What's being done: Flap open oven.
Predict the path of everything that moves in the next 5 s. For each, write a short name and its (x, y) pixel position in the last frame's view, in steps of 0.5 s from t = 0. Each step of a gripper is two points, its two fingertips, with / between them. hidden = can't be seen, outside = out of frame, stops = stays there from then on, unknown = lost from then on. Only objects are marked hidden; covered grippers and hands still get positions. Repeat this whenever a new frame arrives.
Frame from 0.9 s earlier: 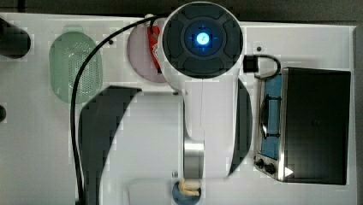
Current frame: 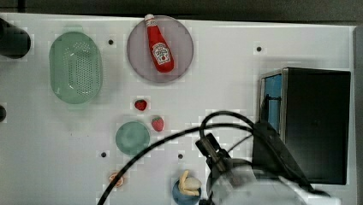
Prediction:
blue oven door with black handle: (271, 116) (271, 116) (271, 116) (271, 116) (271, 116) (271, 116) (269, 116) (268, 116) (263, 116) (247, 114) (239, 114)
gripper: (229, 176)/(210, 146) (220, 162)/(212, 150) (268, 159)/(258, 151) (299, 139)/(287, 135) (294, 125)/(283, 124) (284, 123)/(274, 123) (282, 121)/(272, 121) (282, 122)/(271, 122) (262, 118)/(253, 118) (233, 117)/(225, 118) (222, 118)/(215, 119)

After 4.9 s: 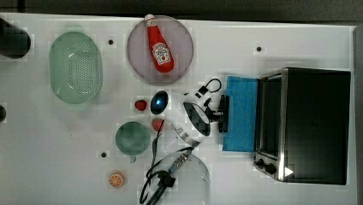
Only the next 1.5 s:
gripper: (223, 118)/(216, 119) (215, 114)/(208, 112) (204, 98)/(197, 92) (217, 112)/(206, 103)

